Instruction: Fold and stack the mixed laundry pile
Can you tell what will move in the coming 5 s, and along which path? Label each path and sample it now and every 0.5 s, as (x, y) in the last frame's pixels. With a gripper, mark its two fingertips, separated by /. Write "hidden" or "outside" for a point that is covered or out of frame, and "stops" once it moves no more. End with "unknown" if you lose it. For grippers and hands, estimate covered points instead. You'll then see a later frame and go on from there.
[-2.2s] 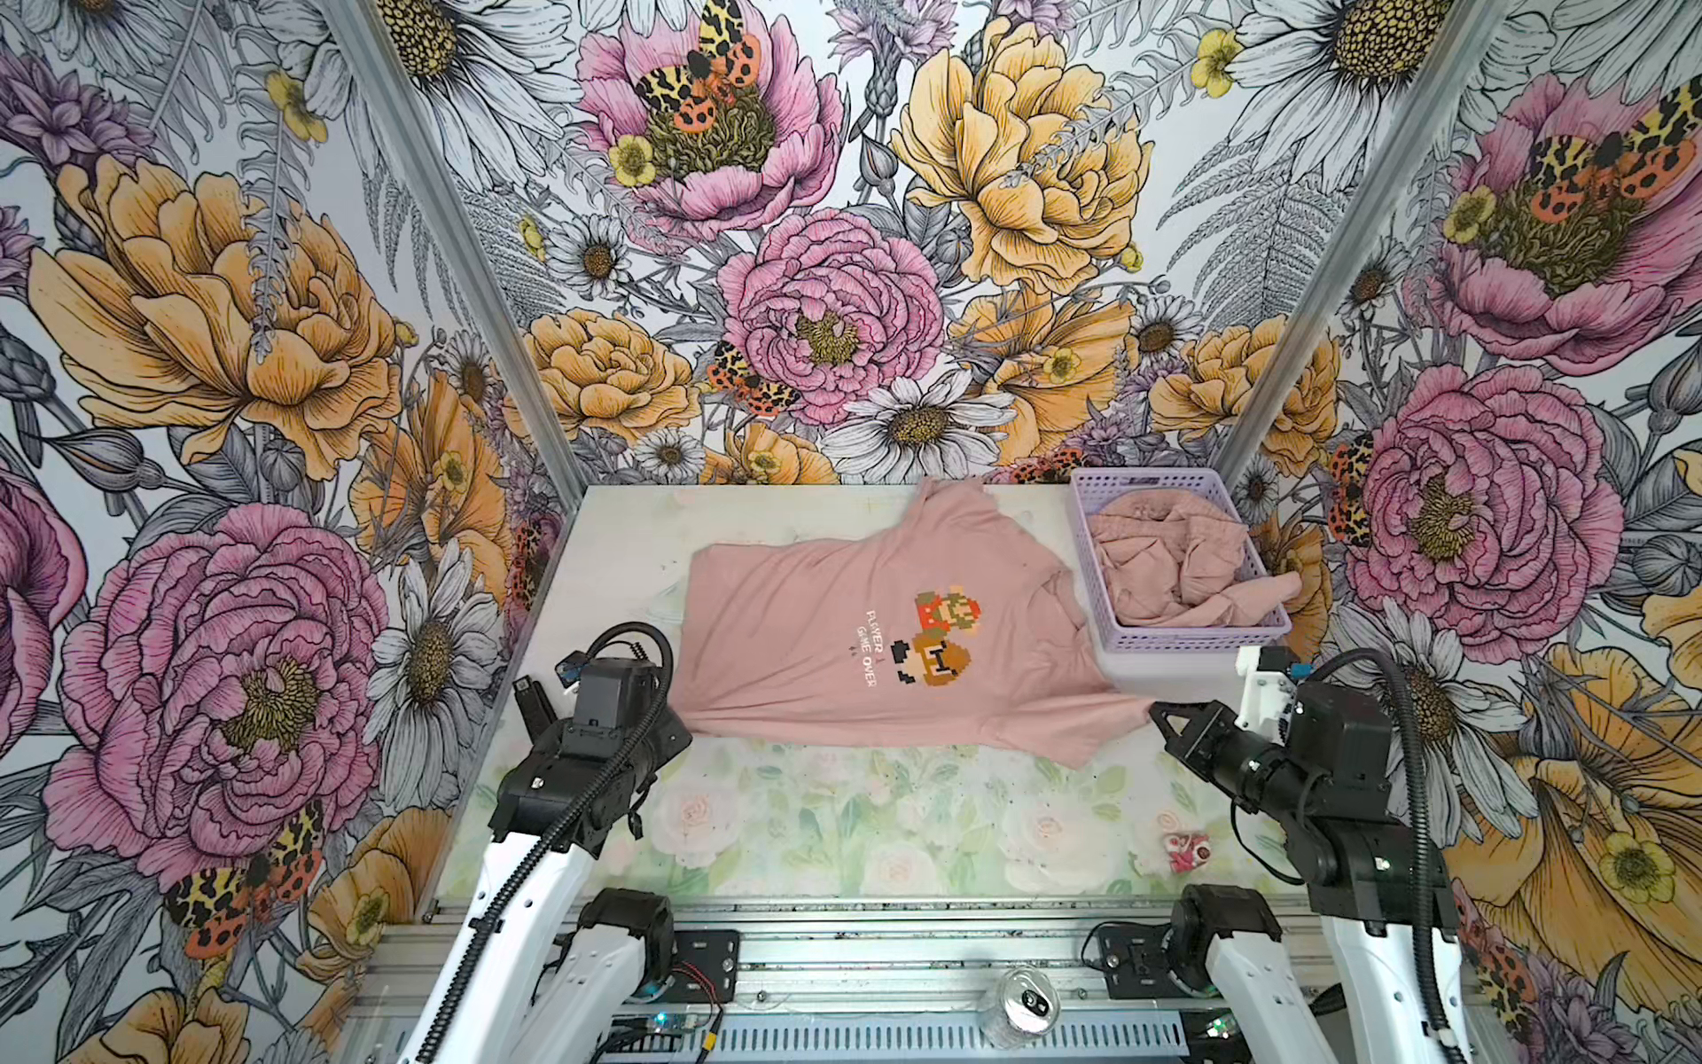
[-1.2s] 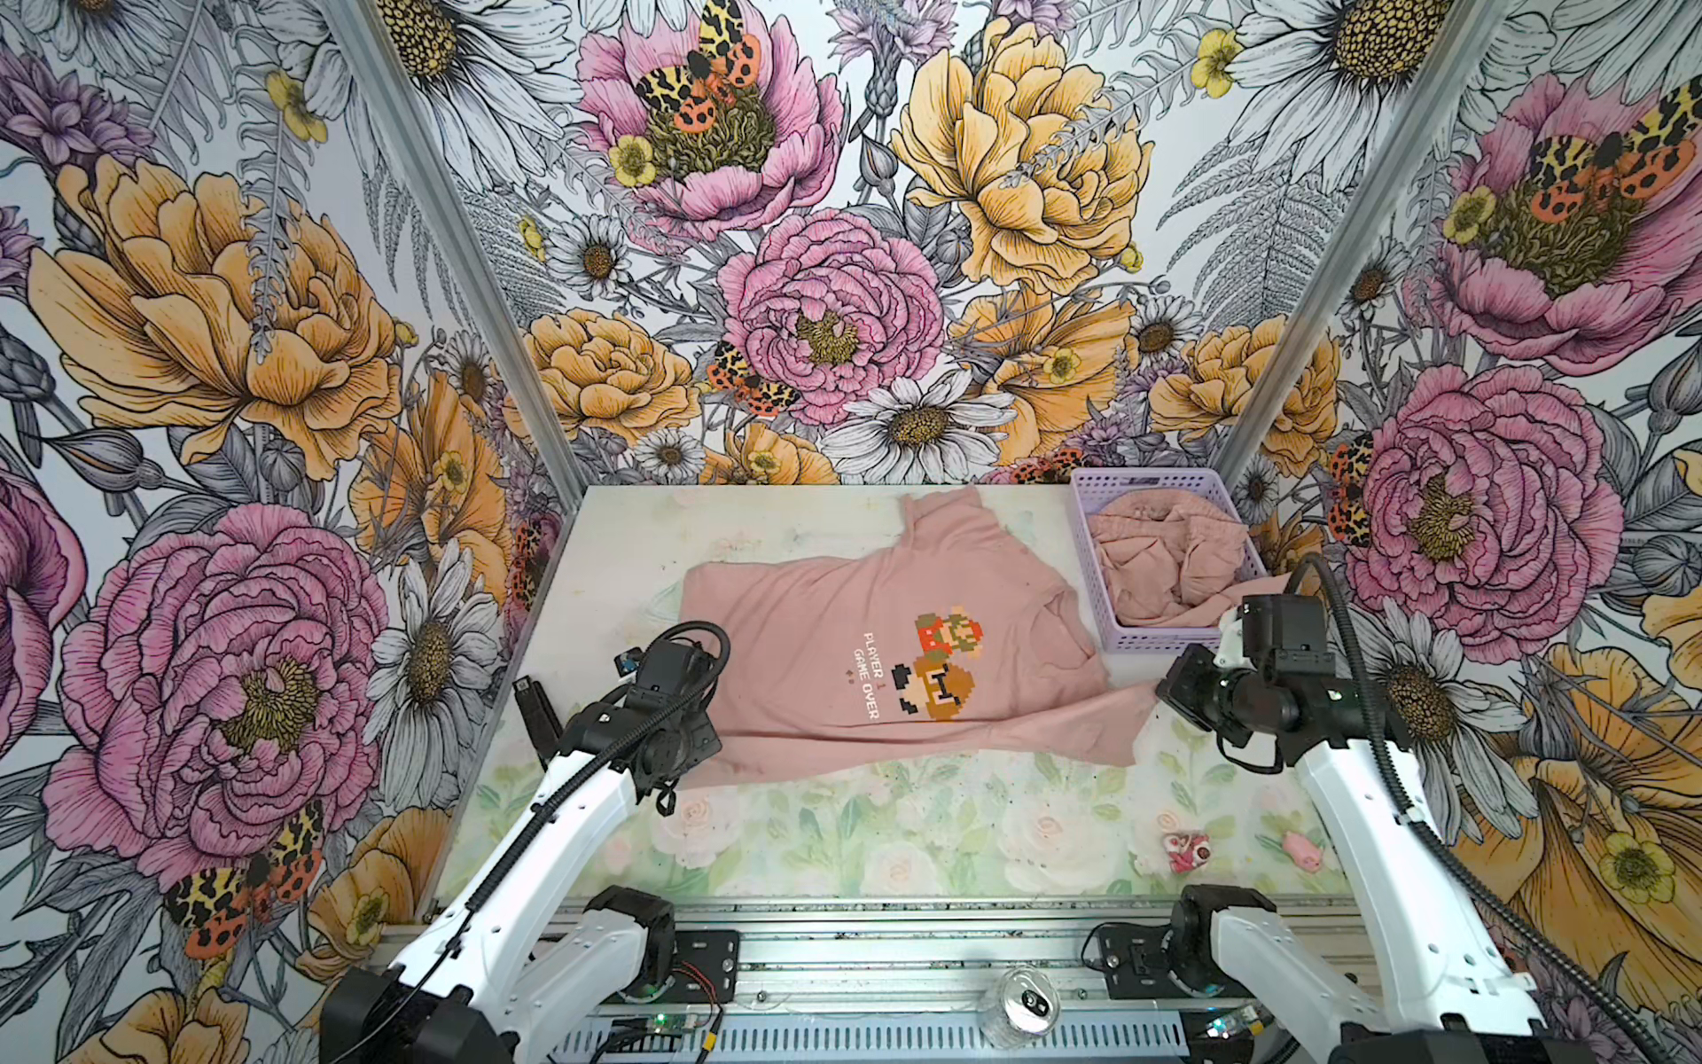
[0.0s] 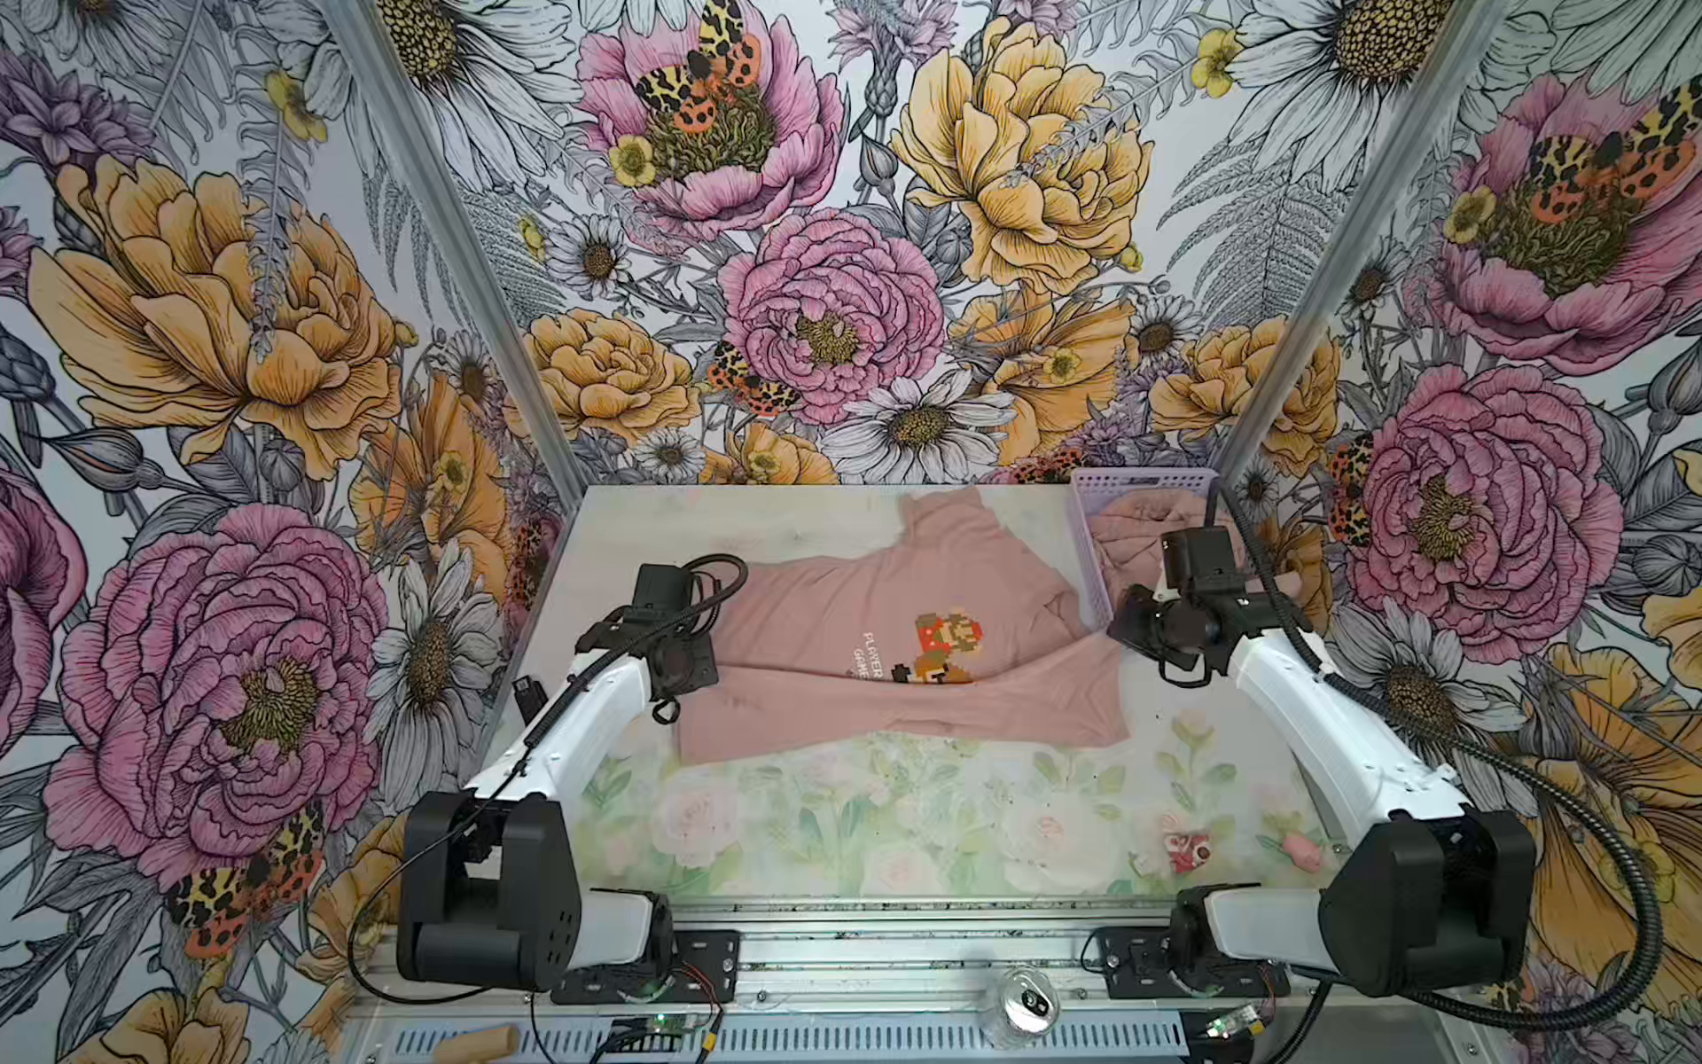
left gripper: (697, 670)/(702, 673) (678, 657)/(684, 660) (688, 667)/(693, 669) (697, 676)/(703, 679) (705, 684)/(710, 686) (704, 686)/(709, 688) (700, 692)/(707, 695) (700, 692)/(716, 695) (723, 694)/(747, 689) (730, 703)/(752, 697) (736, 713)/(758, 705)
right gripper: (1106, 633)/(1109, 628) (1173, 713)/(1175, 708) (1146, 687)/(1149, 682) (1120, 662)/(1122, 656) (1095, 638)/(1098, 632) (1081, 624)/(1083, 618) (1063, 617)/(1067, 608) (1046, 627)/(1055, 609) (1040, 692)/(1053, 676) stops

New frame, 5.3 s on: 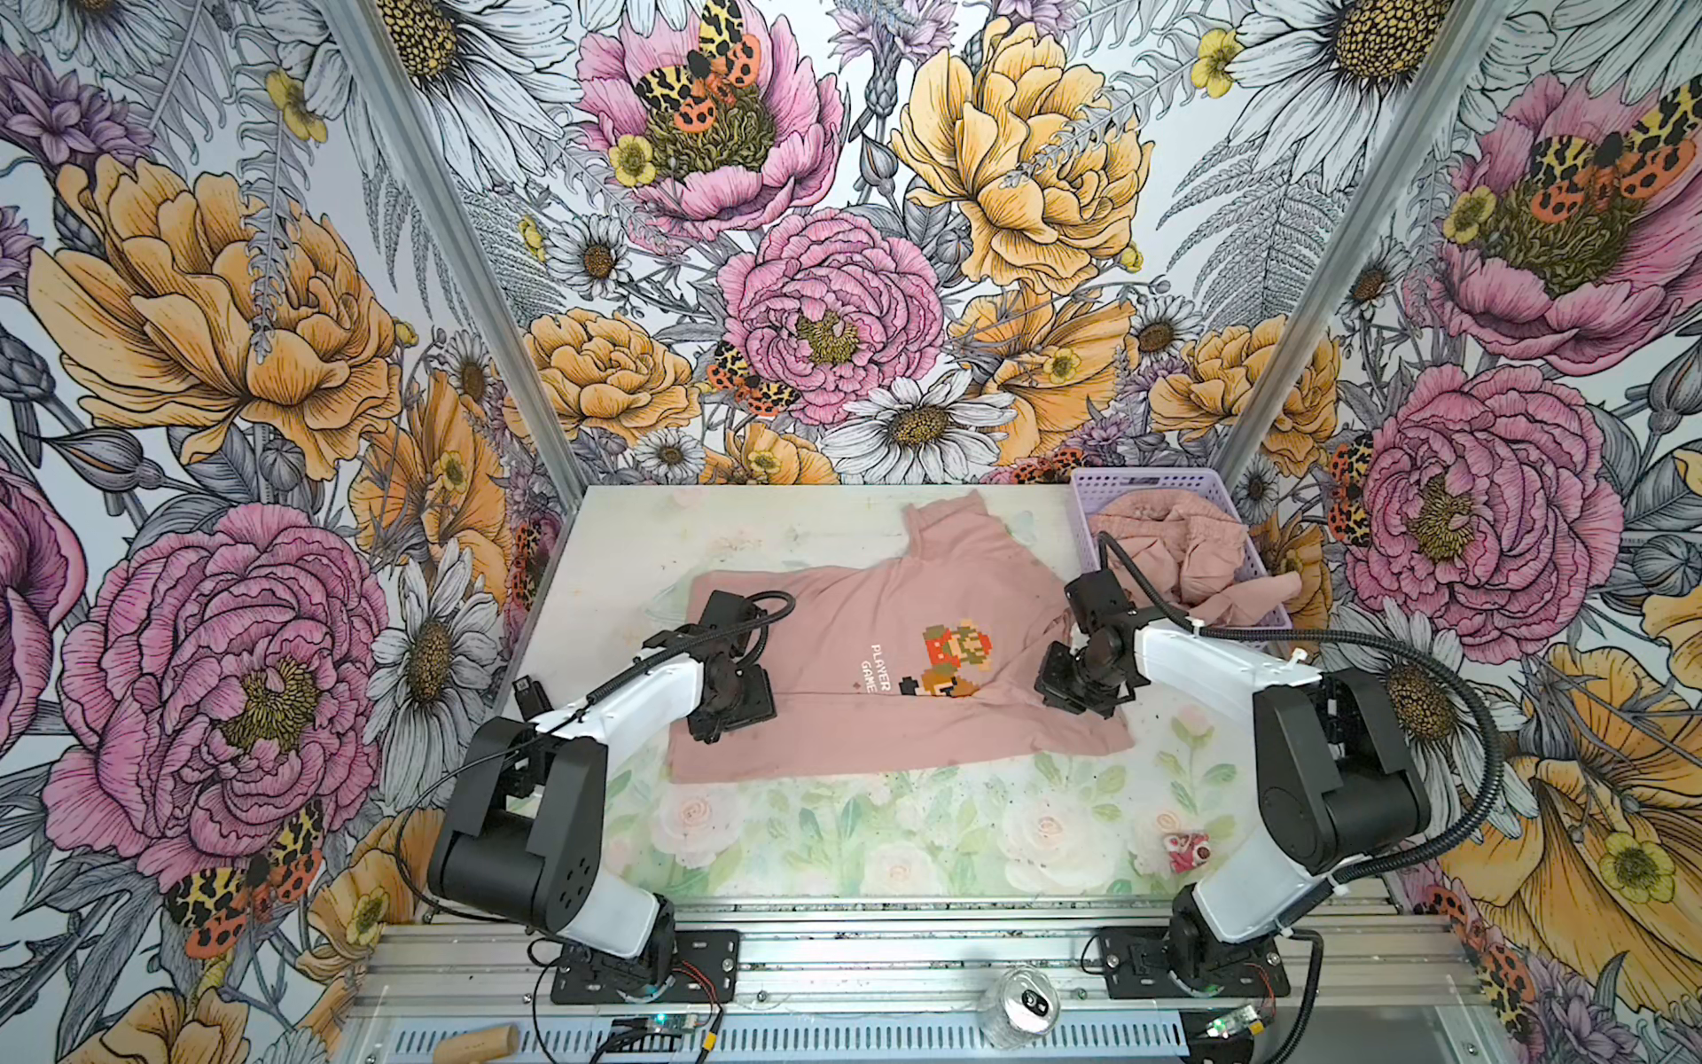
left gripper: (739, 718)/(761, 710) (739, 721)/(761, 713) (739, 724)/(761, 716) (739, 727)/(760, 719) (737, 734)/(759, 726) (728, 739)/(749, 731) (710, 742)/(731, 734) (717, 705)/(739, 697) (723, 668)/(747, 660) (727, 652)/(742, 647) (712, 686)/(722, 684)
right gripper: (1045, 697)/(1050, 692) (1021, 654)/(1026, 649) (995, 622)/(1000, 617) (982, 627)/(988, 621) (1025, 664)/(1038, 655) (1059, 701)/(1075, 690) (1082, 739)/(1098, 726) (1064, 688)/(1082, 677) (1045, 636)/(1066, 628) (1015, 619)/(1027, 615) (1022, 654)/(1030, 652)

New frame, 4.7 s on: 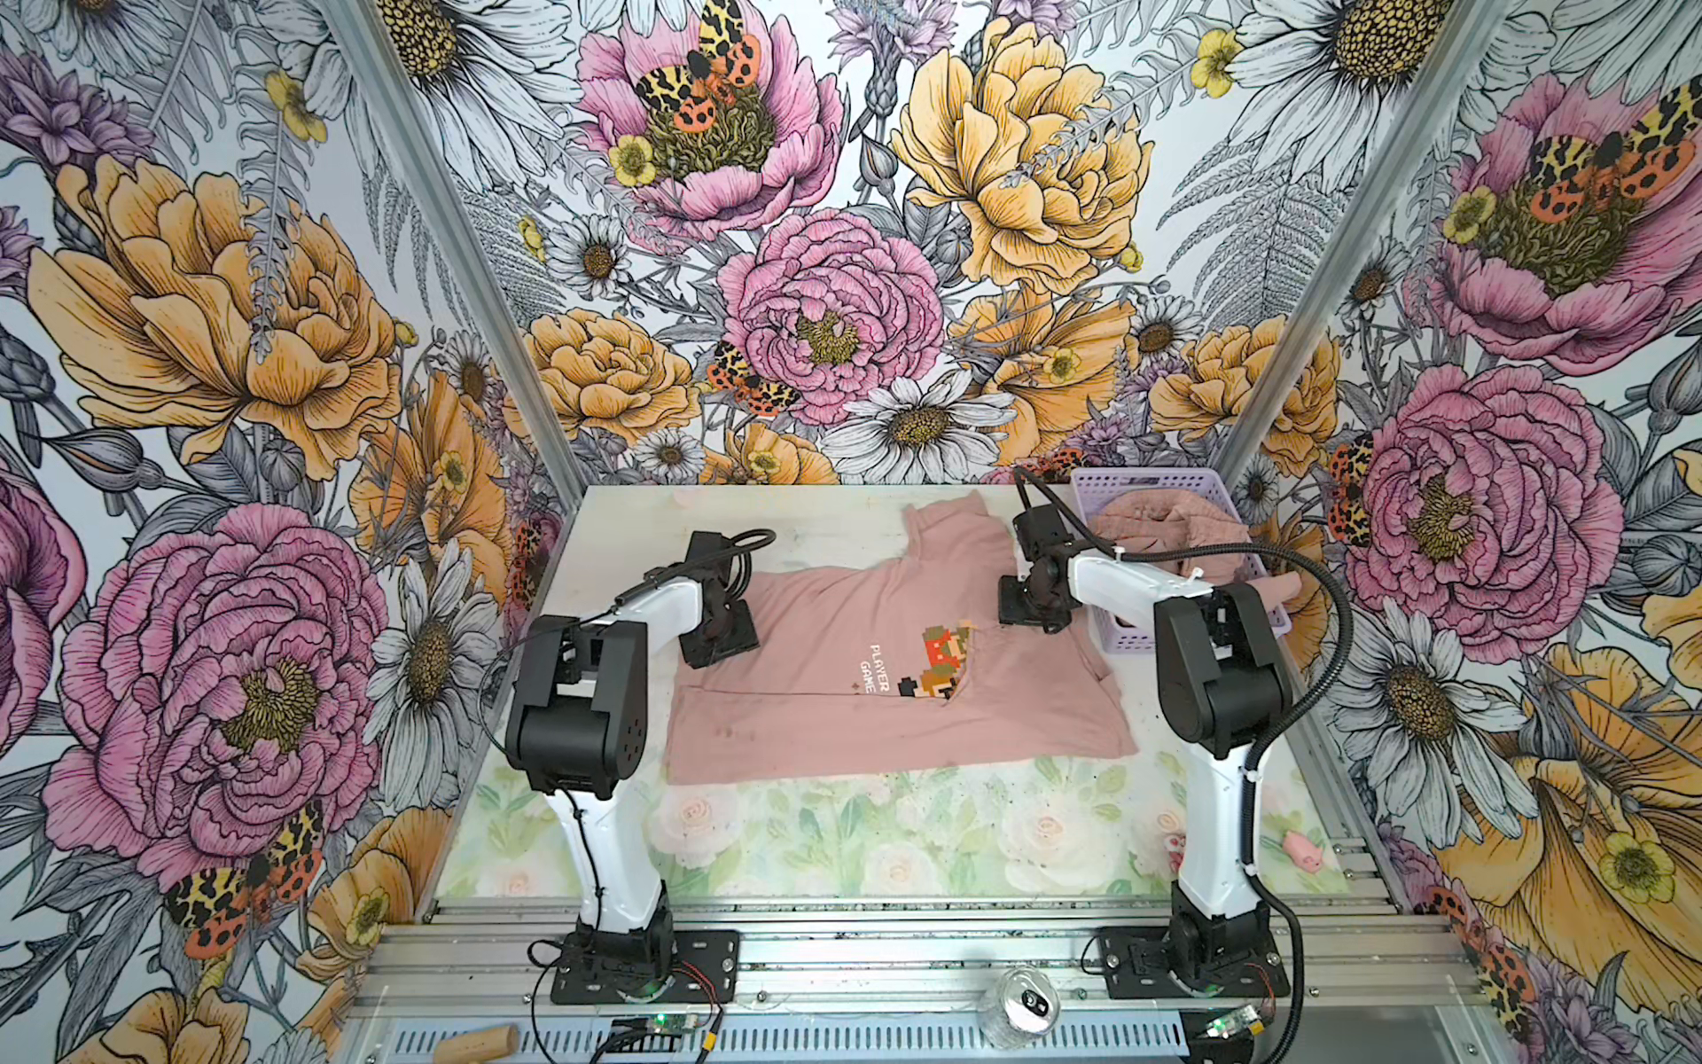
pink printed t-shirt: (902, 662) (904, 697) (904, 711) stops
left gripper: (726, 654)/(737, 652) (705, 702)/(715, 700) (700, 704)/(713, 700) (695, 692)/(715, 685) (689, 675)/(711, 666) (681, 655)/(705, 645) (674, 646)/(698, 636) (665, 646)/(689, 636) stops
right gripper: (1013, 622)/(1021, 620) (1026, 670)/(1034, 668) (1021, 671)/(1033, 669) (1011, 660)/(1030, 659) (1006, 647)/(1027, 647) (1004, 634)/(1025, 634) stops

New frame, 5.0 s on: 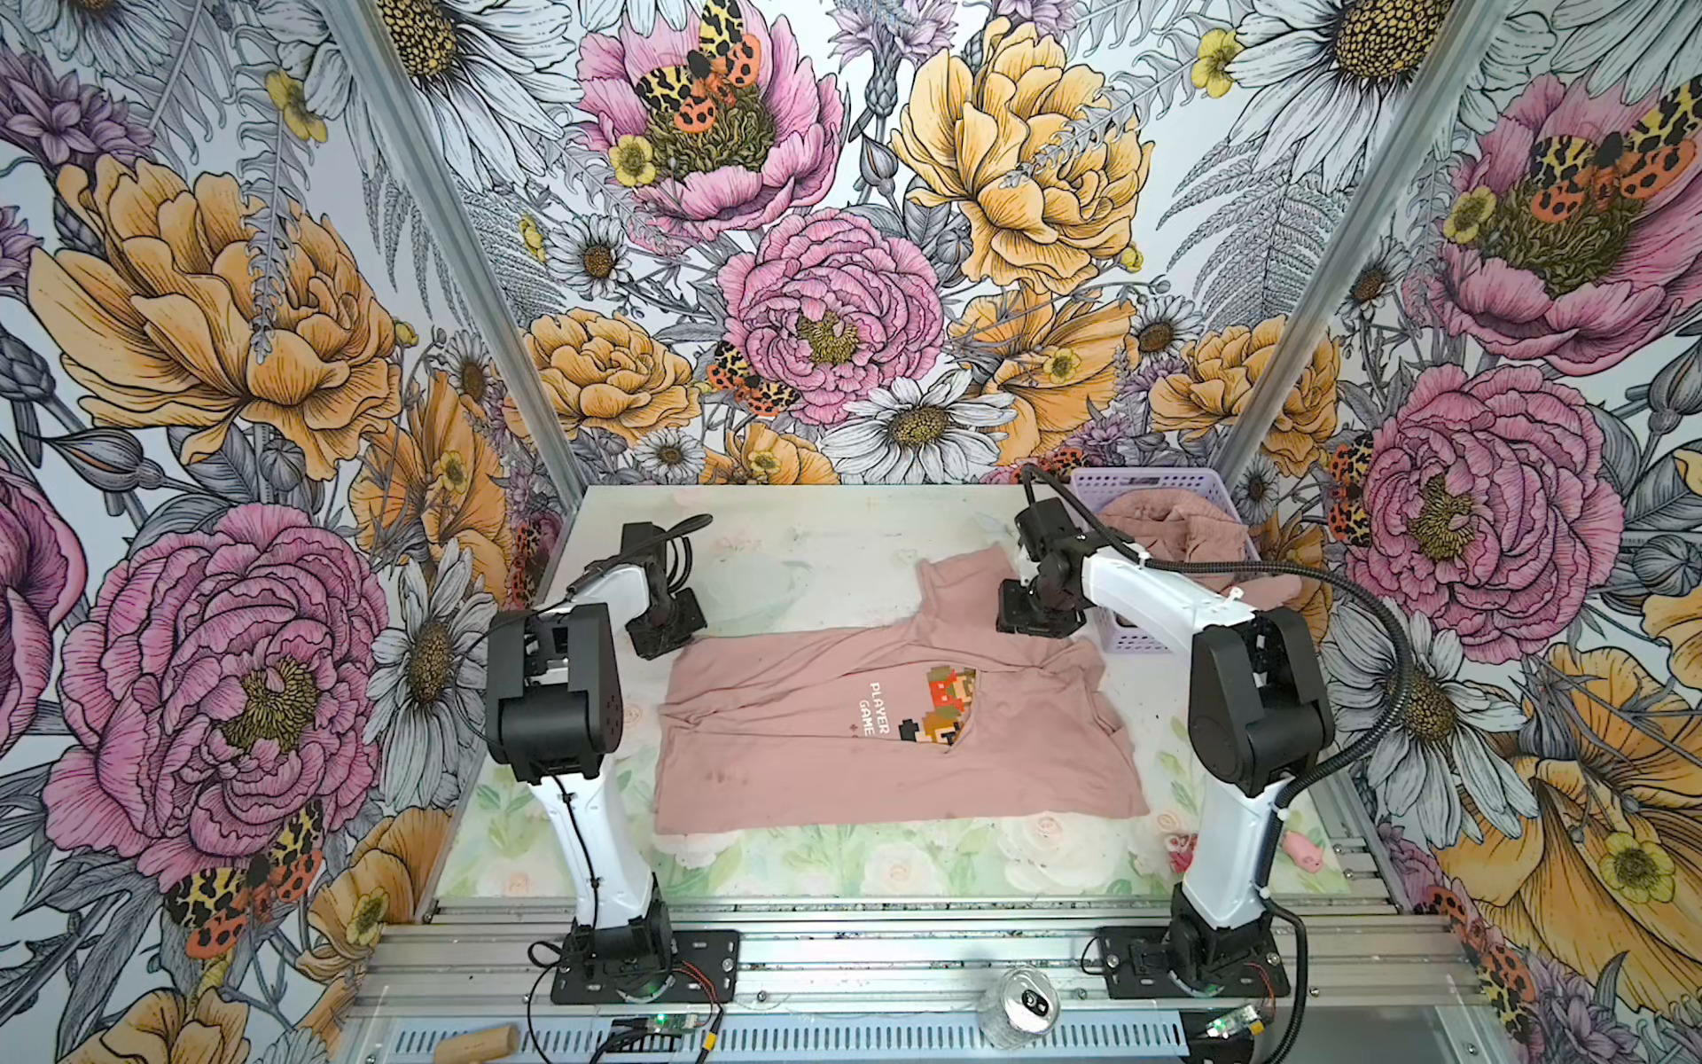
left gripper: (676, 641)/(681, 638) (665, 628)/(670, 625) (660, 624)/(665, 621) (660, 625)/(665, 622) (661, 618)/(666, 616) (664, 602)/(669, 599) (669, 581)/(674, 579) (670, 593)/(676, 591) (673, 620)/(678, 617) (668, 652)/(673, 649) (662, 662)/(668, 659)
right gripper: (1003, 630)/(1024, 630) (1013, 564)/(1037, 569) (1001, 543)/(1025, 551) (996, 548)/(1013, 554) (1003, 539)/(1010, 542) (1016, 518)/(1022, 520) (1023, 505)/(1028, 508) (1024, 505)/(1029, 508) (1032, 543)/(1037, 545) (1042, 601)/(1048, 604) (1075, 626)/(1078, 623)

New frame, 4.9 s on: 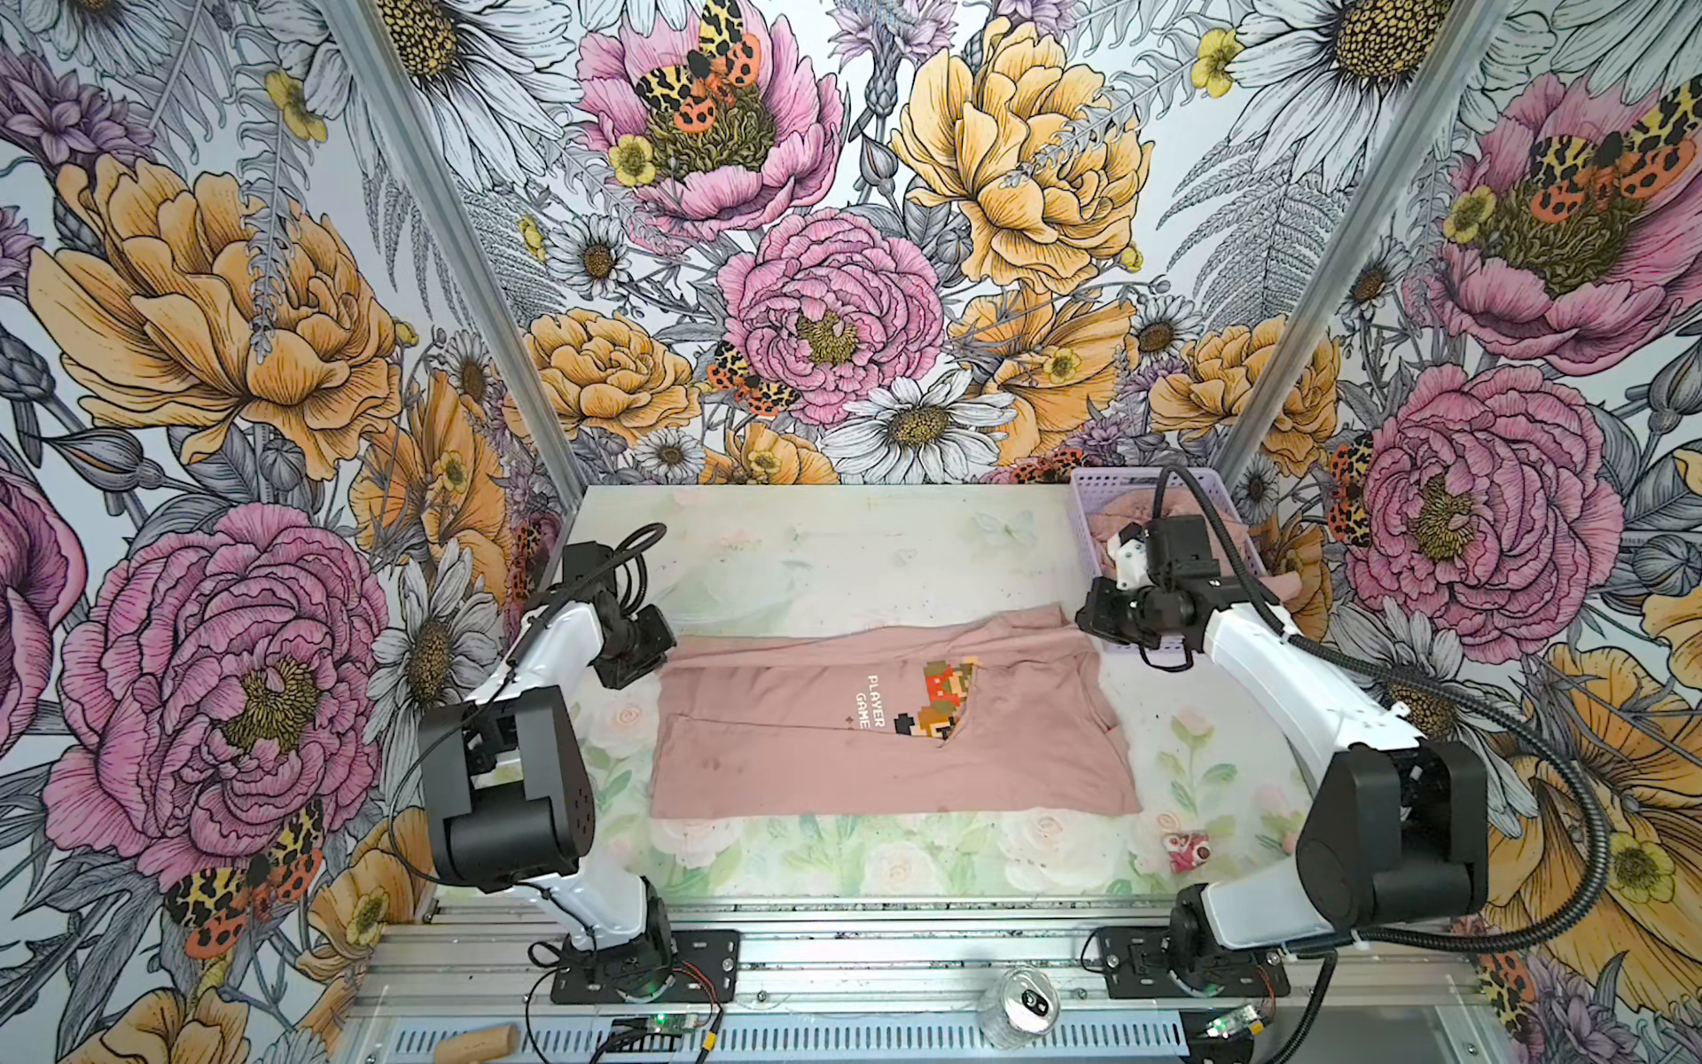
left gripper: (662, 660)/(668, 657) (662, 678)/(668, 676) (662, 686)/(668, 684) (660, 698)/(665, 696) (657, 706)/(665, 700) (650, 719)/(667, 702) (663, 714)/(684, 697) (678, 705)/(704, 691) stops
right gripper: (1074, 622)/(1077, 620) (1082, 649)/(1085, 646) (1096, 692)/(1098, 689) (1103, 704)/(1106, 702) (1108, 714)/(1113, 708) (1107, 727)/(1119, 710) (1065, 709)/(1079, 691) (1018, 686)/(1032, 670) (1004, 699)/(1015, 686) (987, 735)/(996, 726) (982, 751)/(990, 744)

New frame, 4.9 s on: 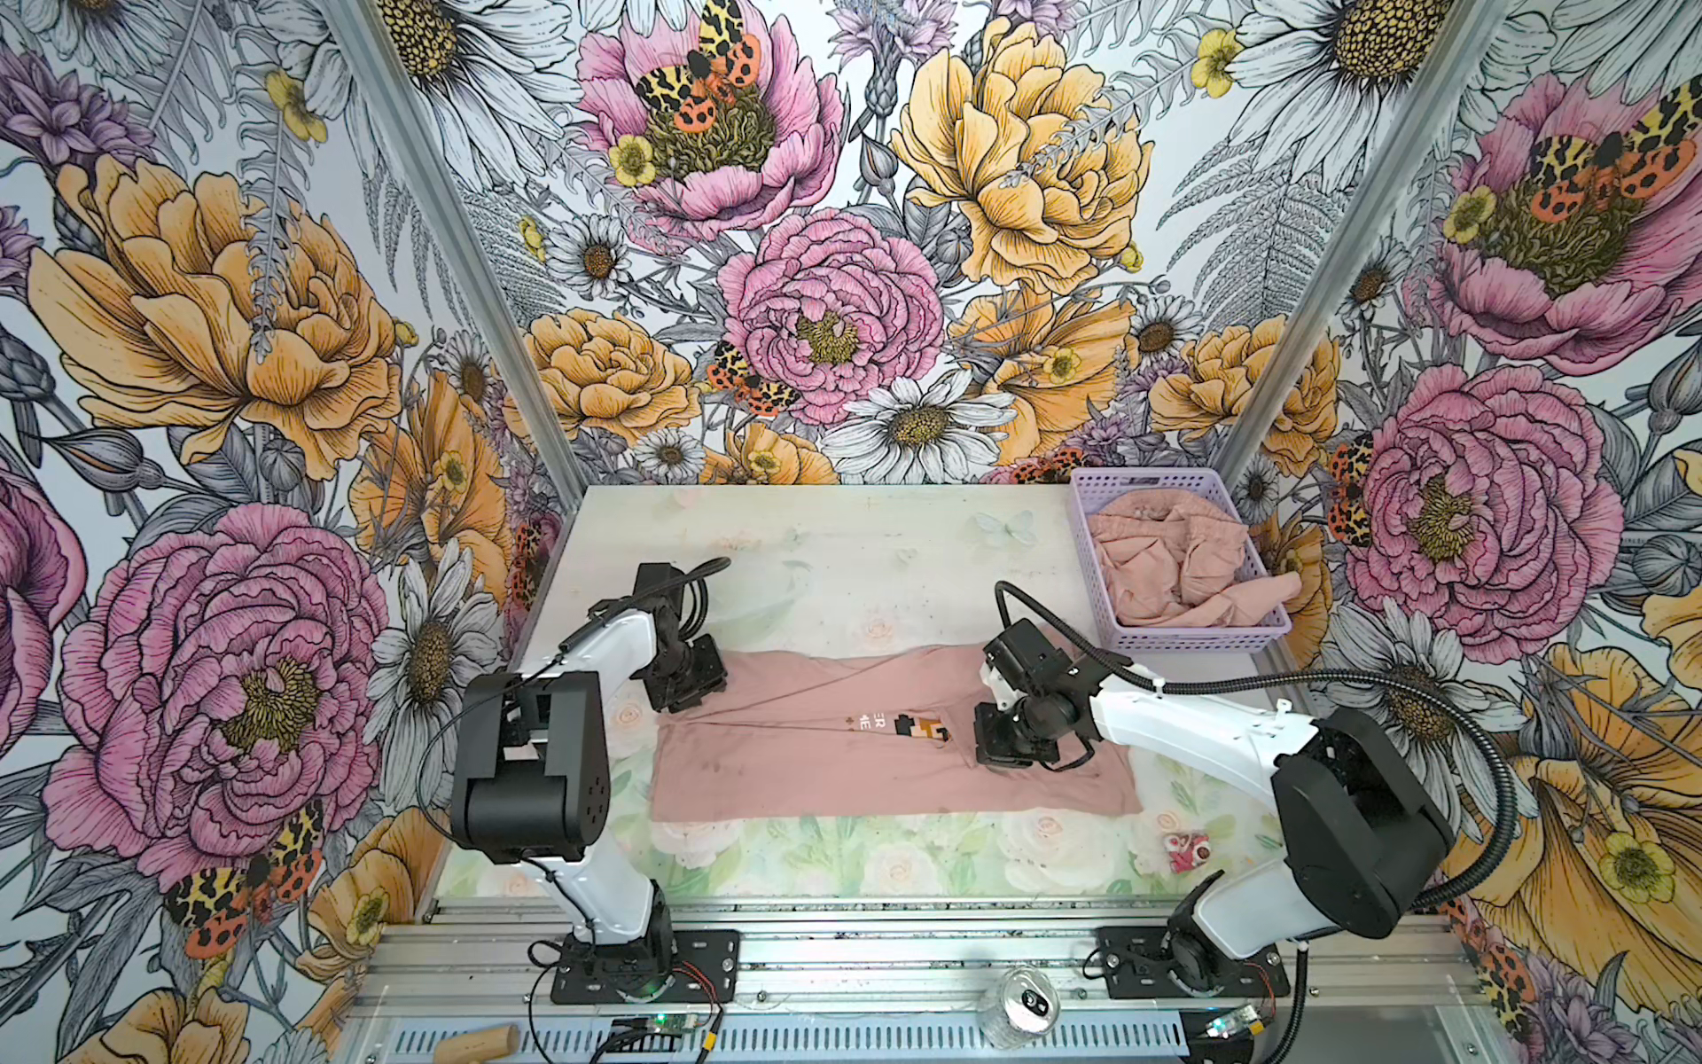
pink printed t-shirt: (896, 731) (896, 731) (896, 731) (896, 731) (896, 731) (896, 731) (894, 729) (872, 721) (859, 714) (861, 711) (863, 675)
left gripper: (684, 708)/(710, 694) (694, 708)/(721, 694) (697, 708)/(723, 694) (697, 708)/(723, 694) (689, 713)/(716, 699) (694, 673)/(721, 662) (678, 681)/(686, 676) (655, 683)/(663, 677) (644, 673)/(659, 662) (659, 654)/(683, 640) (671, 659)/(695, 645)
right gripper: (979, 761)/(987, 753) (992, 726)/(1000, 718) (1014, 784)/(1022, 776) (984, 718)/(994, 710) (999, 676)/(1012, 670) (1026, 649)/(1048, 652) (1042, 646)/(1050, 646) (1021, 631)/(1029, 631) (1009, 630)/(1021, 630) (1004, 651)/(1015, 651) (979, 605)/(987, 605)

